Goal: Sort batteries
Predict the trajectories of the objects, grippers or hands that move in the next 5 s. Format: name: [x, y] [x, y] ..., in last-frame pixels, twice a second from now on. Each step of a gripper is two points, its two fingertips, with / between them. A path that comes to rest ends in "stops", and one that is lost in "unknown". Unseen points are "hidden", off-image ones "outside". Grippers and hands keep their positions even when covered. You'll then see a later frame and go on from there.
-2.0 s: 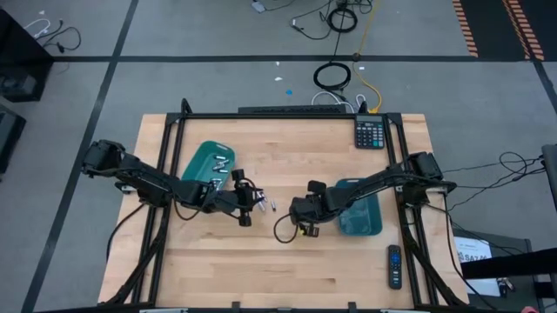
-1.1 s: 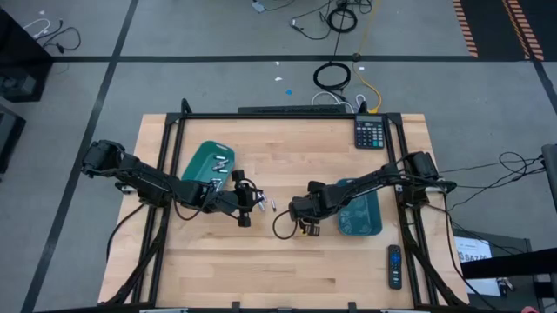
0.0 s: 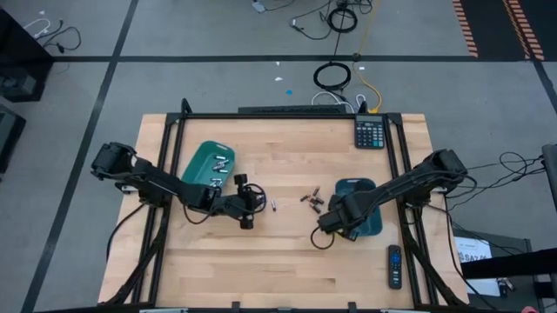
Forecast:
black and copper battery: hidden hidden [357, 220] [357, 220] [357, 220] [357, 220] [357, 221] [357, 221] [356, 222] [355, 227] [355, 231]
black and copper battery: [305, 198] [305, 198] hidden hidden hidden hidden hidden hidden hidden [354, 219] [352, 217]
robot's right gripper: [357, 213]/[358, 208] [336, 211]/[342, 196] [306, 199]/[307, 189] [302, 201]/[302, 194] [302, 199]/[301, 198] [316, 184]/[316, 184] [349, 212]/[353, 204] [307, 226]/[311, 215] [302, 230]/[305, 219] [301, 223]/[301, 222] [304, 212]/[305, 210]

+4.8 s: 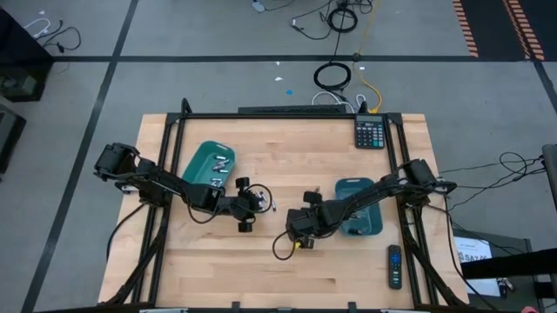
black and copper battery: [352, 217] hidden hidden [355, 229] stops
black and copper battery: hidden hidden [314, 212] hidden hidden hidden hidden hidden hidden [352, 192] hidden
robot's right gripper: [299, 220]/[299, 218] [343, 199]/[345, 195] [315, 212]/[320, 201] [307, 212]/[308, 204] [312, 216]/[313, 212] [331, 199]/[332, 198] [346, 203]/[350, 196] [313, 199]/[316, 193] [316, 202]/[318, 195] [312, 202]/[313, 201] [347, 202]/[348, 201]

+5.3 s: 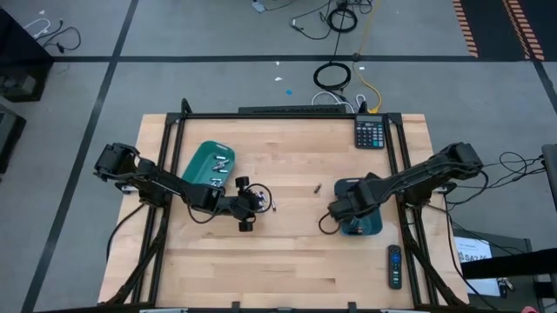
robot's right gripper: [356, 205]/[360, 199] [327, 192]/[331, 183] [318, 191]/[317, 182] [320, 192]/[318, 184] [314, 189]/[313, 184] [310, 187]/[310, 187] [311, 188]/[311, 187] [311, 189]/[310, 183] [311, 191]/[311, 190] [333, 190]/[333, 190] [352, 208]/[354, 203]

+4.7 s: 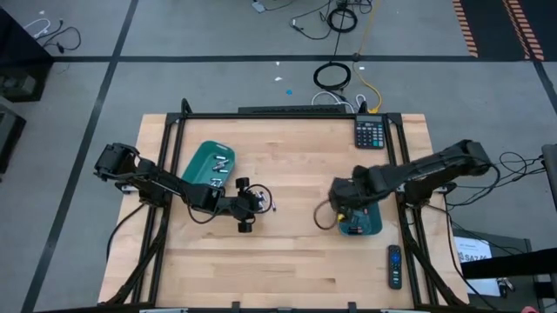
robot's left gripper: [262, 200]/[263, 207] [259, 196]/[260, 203] [259, 208]/[258, 214] [265, 206]/[263, 212] [264, 208]/[260, 213] [263, 207]/[262, 214] [256, 202]/[259, 207] [250, 198]/[253, 204] [256, 199]/[259, 204] [256, 205]/[253, 211] [260, 202]/[255, 206]
robot's right gripper: [346, 199]/[346, 199] [347, 206]/[351, 198] [328, 197]/[331, 189] [327, 191]/[330, 183] stops

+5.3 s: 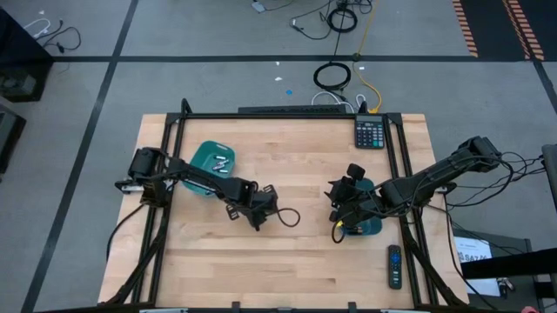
silver battery: hidden hidden [273, 205] [273, 205] [273, 205] [273, 205] hidden hidden [285, 204] [291, 203] [300, 201]
robot's left gripper: [262, 202]/[256, 205] [258, 204]/[256, 205] [237, 189]/[236, 190] [212, 167]/[212, 175] [235, 166]/[233, 176] [260, 181]/[256, 190] [260, 191]/[255, 198] [258, 201]/[258, 201] [243, 204]/[243, 204] [243, 232]/[241, 237] [239, 227]/[238, 232]

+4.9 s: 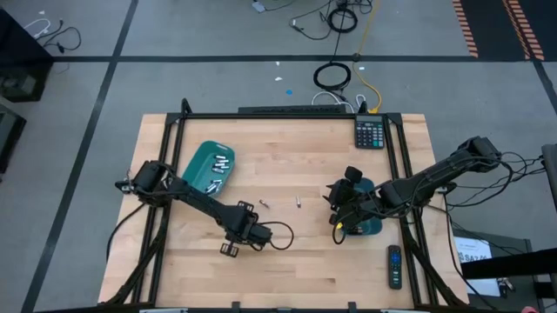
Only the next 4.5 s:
silver battery: [298, 202] [308, 201] [317, 199] [323, 199] hidden hidden hidden hidden hidden hidden
robot's left gripper: [239, 227]/[237, 232] [241, 227]/[239, 231] [243, 216]/[241, 221] [245, 216]/[245, 217] [231, 197]/[231, 197] [204, 165]/[204, 170] [233, 173]/[233, 179] [258, 196]/[256, 201] [268, 195]/[264, 205] [268, 201]/[265, 209]

